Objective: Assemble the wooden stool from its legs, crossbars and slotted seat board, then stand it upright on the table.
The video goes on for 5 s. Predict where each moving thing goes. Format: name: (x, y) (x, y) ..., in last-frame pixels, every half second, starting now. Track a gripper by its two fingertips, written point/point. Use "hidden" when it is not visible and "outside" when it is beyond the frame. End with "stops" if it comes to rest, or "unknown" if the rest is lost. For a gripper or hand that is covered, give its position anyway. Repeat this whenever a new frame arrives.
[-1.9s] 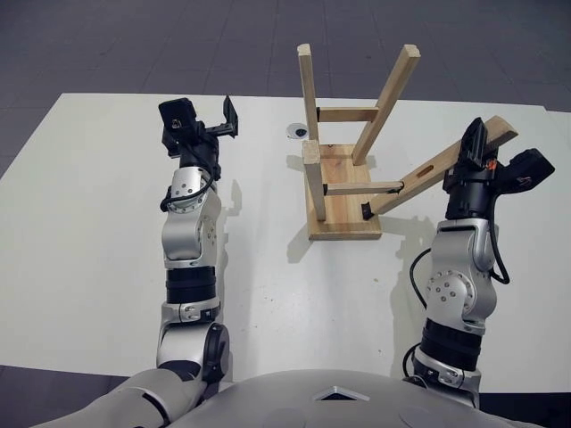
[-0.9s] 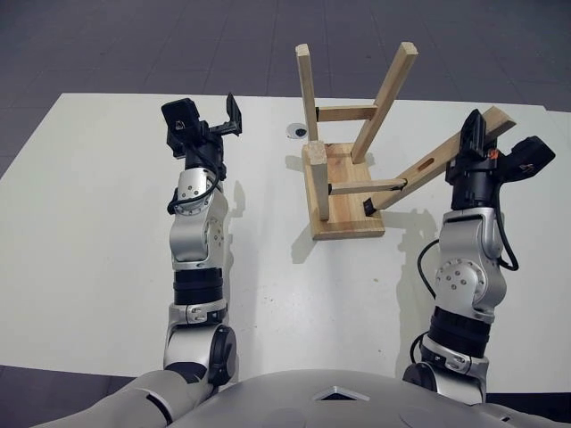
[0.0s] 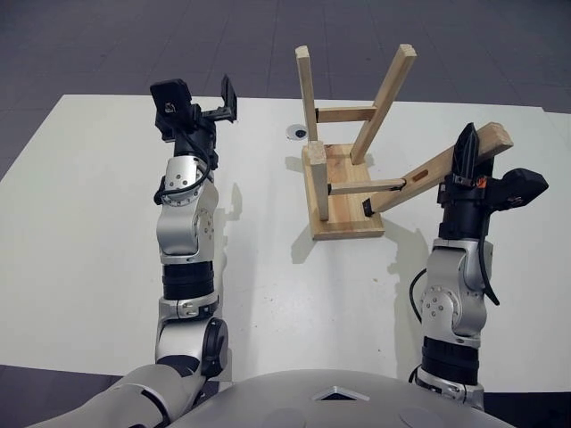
wooden stool frame: (347, 153) (345, 153) (342, 153) (340, 152) (336, 150) (331, 147) (330, 145) (332, 142) (332, 137) stops
wooden stool leg: (437, 170) (431, 169) (424, 169) (418, 168) (408, 171) (401, 165) (399, 160) (401, 157) (390, 158) (382, 159) (387, 158)
left gripper: (164, 85)/(225, 74) (163, 78)/(225, 66) (162, 71)/(225, 59) (161, 64)/(225, 51) (163, 62)/(229, 49) (168, 59)/(234, 46) (150, 64)/(213, 48) (117, 74)/(172, 55) (141, 95)/(195, 81) (186, 104)/(248, 103) (213, 102)/(277, 108)
right gripper: (471, 122)/(486, 134) (459, 122)/(478, 131) (448, 122)/(469, 129) (436, 121)/(460, 127) (418, 132)/(444, 134) (395, 141)/(429, 140) (397, 110)/(440, 113) (422, 47)/(471, 60) (428, 18)/(477, 38) (436, 73)/(500, 88) (428, 122)/(500, 130)

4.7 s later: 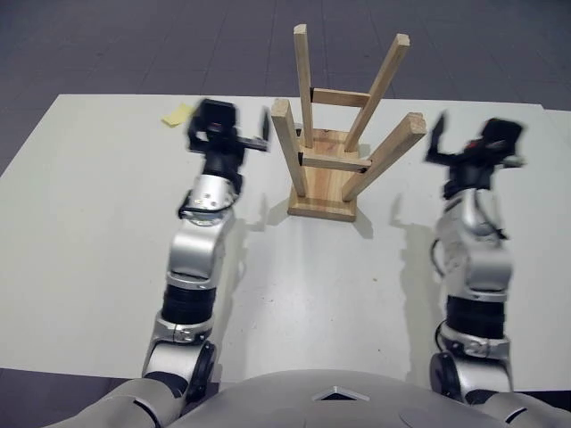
wooden stool frame: (332, 134) (336, 135) (323, 140) (298, 147) (277, 153) (277, 153) (277, 153) (277, 157) (278, 168) (281, 184) (280, 183)
wooden stool leg: (383, 159) (390, 157) (349, 161) (276, 169) (218, 175) (218, 175) (218, 175) (217, 173) (218, 165) (227, 155) (230, 150)
left gripper: (200, 103)/(266, 107) (222, 101)/(284, 108) (194, 112)/(254, 112) (134, 133)/(191, 118) (72, 132)/(128, 109) (127, 119)/(166, 133) (190, 135)/(218, 161) (197, 137)/(223, 154) (206, 128)/(225, 134) (225, 111)/(237, 106) (231, 115)/(245, 103)
right gripper: (444, 112)/(517, 121) (418, 128)/(489, 135) outside outside outside (384, 112)/(421, 86) (348, 161)/(369, 132) (340, 157)/(358, 137) (340, 134)/(355, 124) (330, 101)/(341, 106) (304, 105)/(318, 114)

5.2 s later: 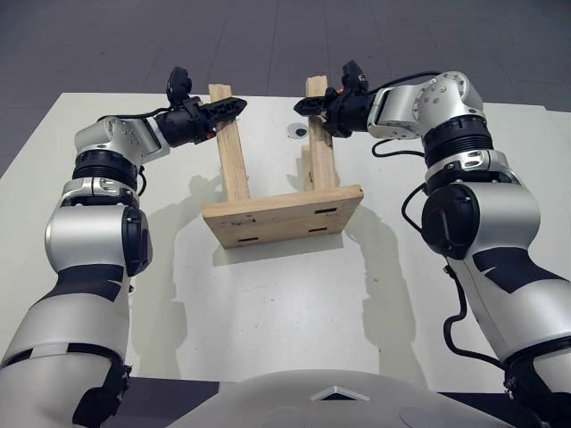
wooden stool frame: (278, 181) (276, 178) (276, 178) (276, 178) (276, 178) (276, 178) (276, 178) (276, 179) (279, 179) (286, 168) (287, 125)
wooden stool leg: (230, 147) (226, 144) (225, 144) (225, 144) (225, 144) (225, 144) (225, 144) (225, 144) (227, 141) (235, 129) hidden
left gripper: (233, 118)/(247, 103) (228, 124)/(246, 104) (202, 91)/(215, 64) (59, 52)/(59, 12) (142, 70)/(179, 95) (215, 180)/(244, 223) (208, 194)/(236, 223) (209, 195)/(229, 215) (206, 192)/(224, 206) (200, 152)/(215, 161) (208, 76)/(217, 67)
right gripper: (294, 108)/(309, 118) (284, 93)/(303, 117) (303, 66)/(323, 91) (404, 18)/(441, 36) (409, 64)/(459, 42) (335, 210)/(362, 166) (329, 217)/(352, 178) (327, 209)/(340, 182) (335, 203)/(344, 183) (353, 167)/(364, 157) (364, 58)/(370, 69)

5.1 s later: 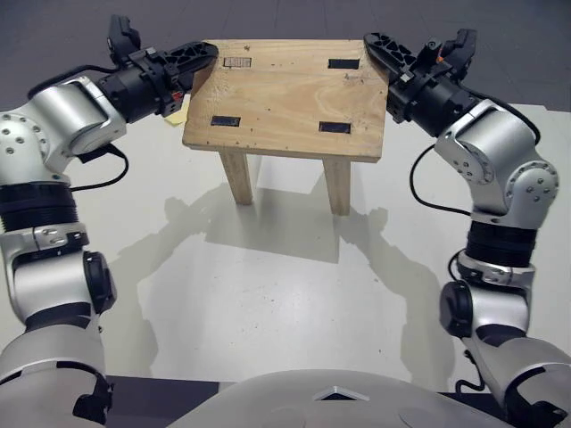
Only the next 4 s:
wooden stool frame: (287, 116) (294, 118) (300, 119) (290, 121) (275, 122) stops
wooden stool leg: hidden hidden (261, 109) (254, 110) (244, 112) stops
left gripper: (210, 61)/(218, 48) (218, 58)/(230, 31) (227, 56)/(242, 13) (128, 49)/(161, 7) (2, 40)/(57, 4) (48, 101)/(103, 78) (52, 113)/(106, 89) (56, 122)/(109, 98) (58, 123)/(111, 98)
right gripper: (366, 36)/(371, 52) (376, 29)/(380, 57) (387, 22)/(389, 63) (425, 15)/(463, 38) (471, 7)/(554, 4) (458, 81)/(522, 86) (444, 88)/(505, 92) (432, 94)/(491, 97) (427, 94)/(486, 97)

